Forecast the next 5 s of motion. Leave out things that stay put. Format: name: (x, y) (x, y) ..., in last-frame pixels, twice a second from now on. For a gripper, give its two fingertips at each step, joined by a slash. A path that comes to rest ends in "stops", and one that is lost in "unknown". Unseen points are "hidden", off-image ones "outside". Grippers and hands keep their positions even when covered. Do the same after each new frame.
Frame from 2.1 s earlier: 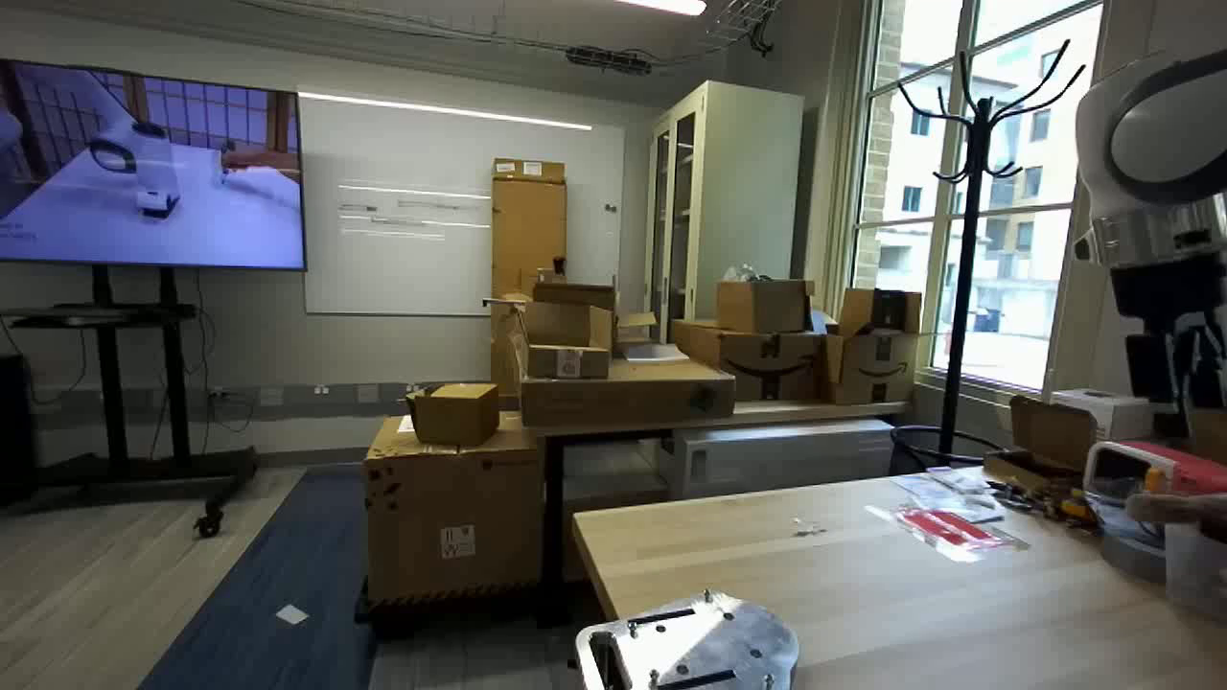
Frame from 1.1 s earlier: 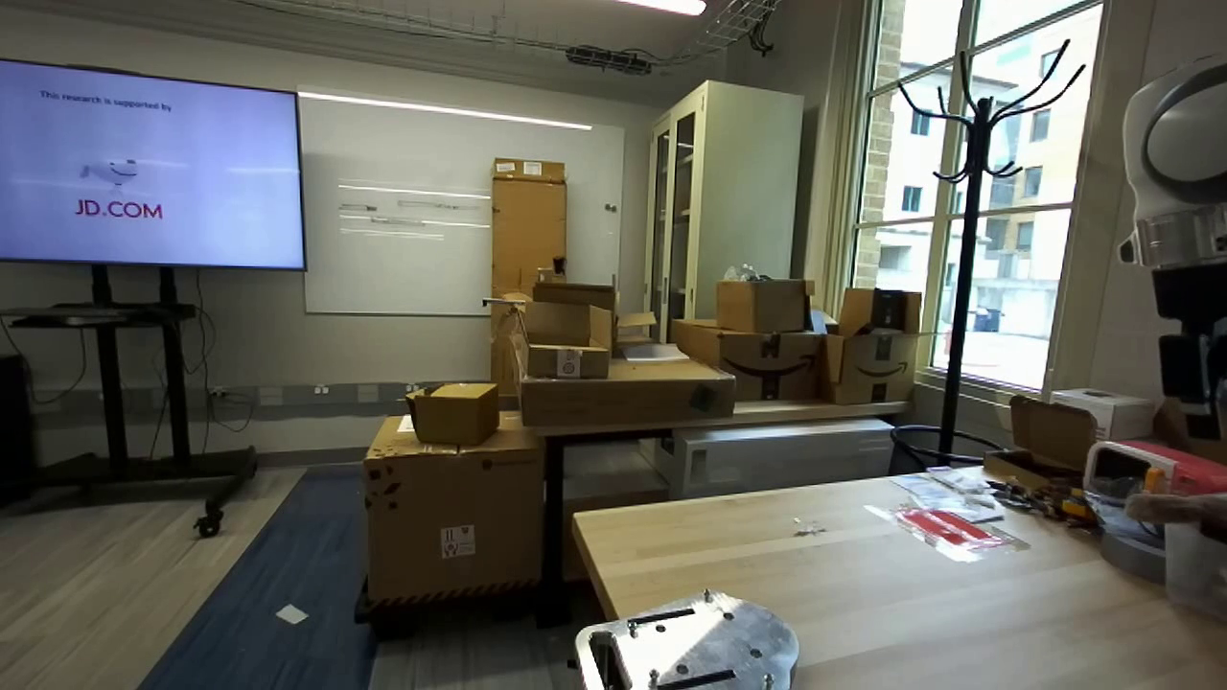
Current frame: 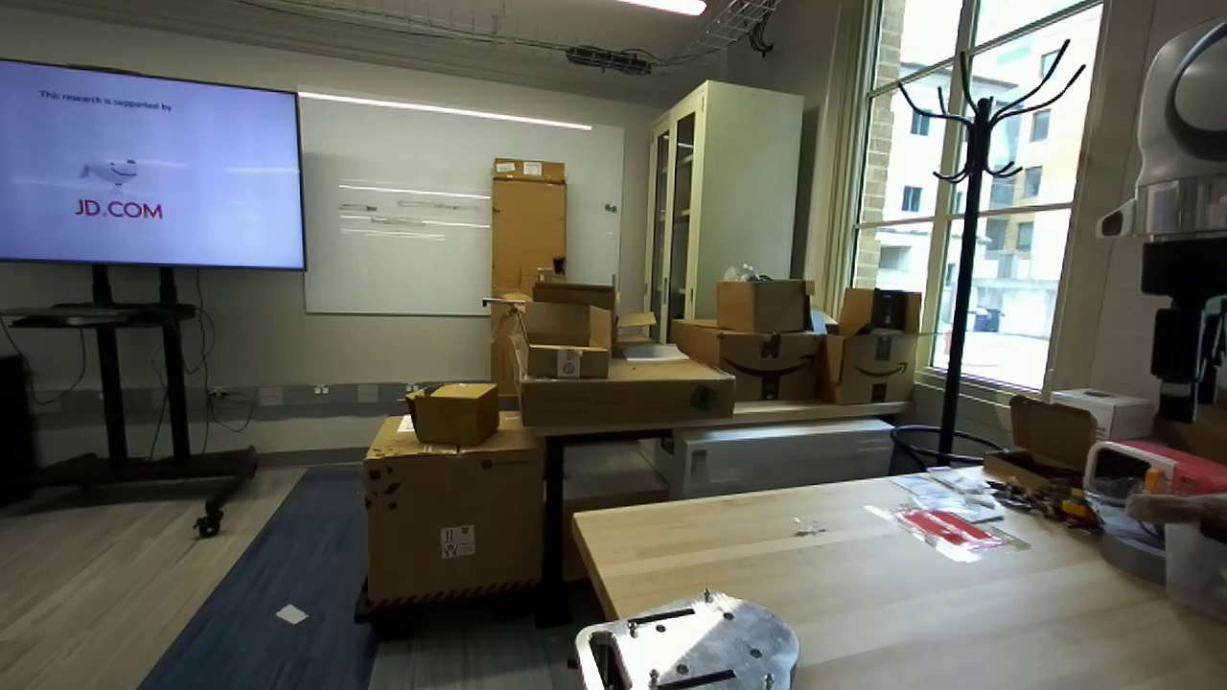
gripper: (1194, 402)/(1180, 421) (1213, 405)/(1185, 416) (1185, 422)/(1143, 417) (1151, 406)/(1112, 408) (1159, 410)/(1119, 413) (1145, 427)/(1109, 432) (1089, 434)/(1064, 450) (1053, 457)/(1016, 473) (1024, 533)/(984, 553) (1003, 585)/(965, 607) (992, 612)/(958, 633)

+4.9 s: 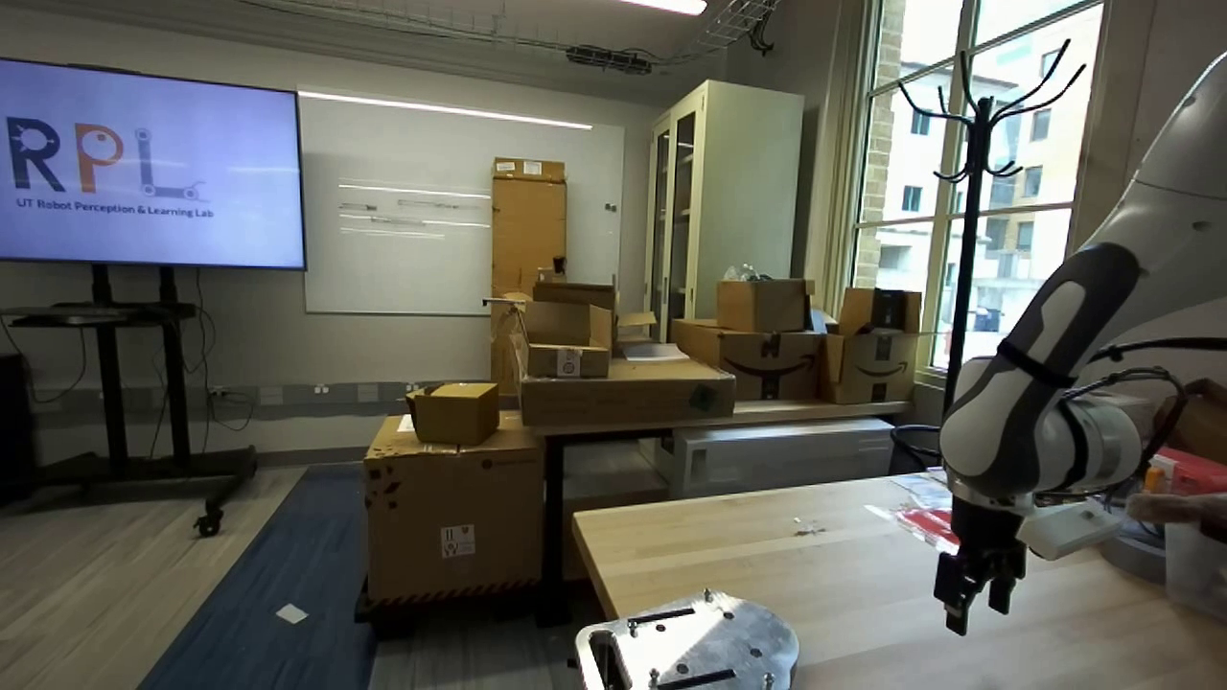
gripper: (995, 608)/(959, 630) (984, 622)/(961, 636) (968, 619)/(966, 621) (975, 610)/(975, 611) (990, 554)/(990, 554) (998, 490)/(997, 491) (1005, 420)/(1005, 420) (961, 421)/(960, 421) (917, 473)/(917, 473) (875, 552)/(875, 553) (873, 607)/(873, 607)

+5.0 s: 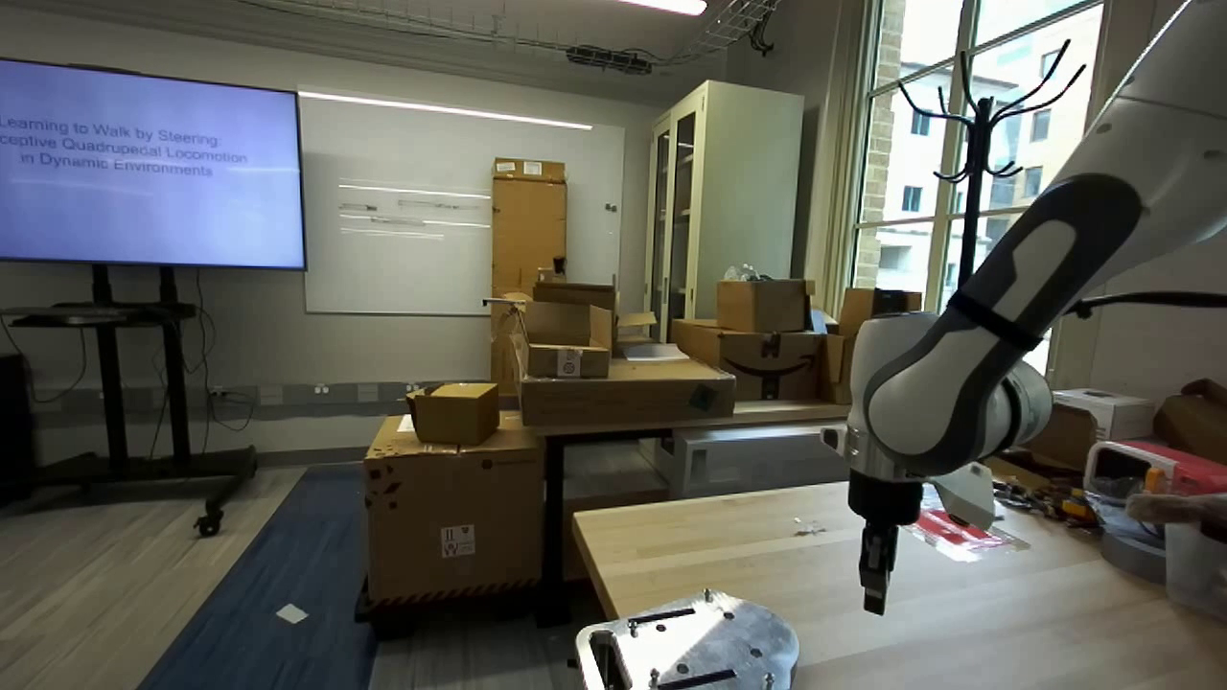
gripper: (873, 607)/(873, 607) (855, 636)/(855, 636) (842, 632)/(840, 638) (844, 612)/(839, 639) (848, 601)/(841, 638) (859, 579)/(855, 618) (882, 504)/(879, 542) (950, 435)/(936, 463) (1021, 419)/(1001, 440) (1048, 409)/(1024, 428) (1061, 406)/(1037, 426)

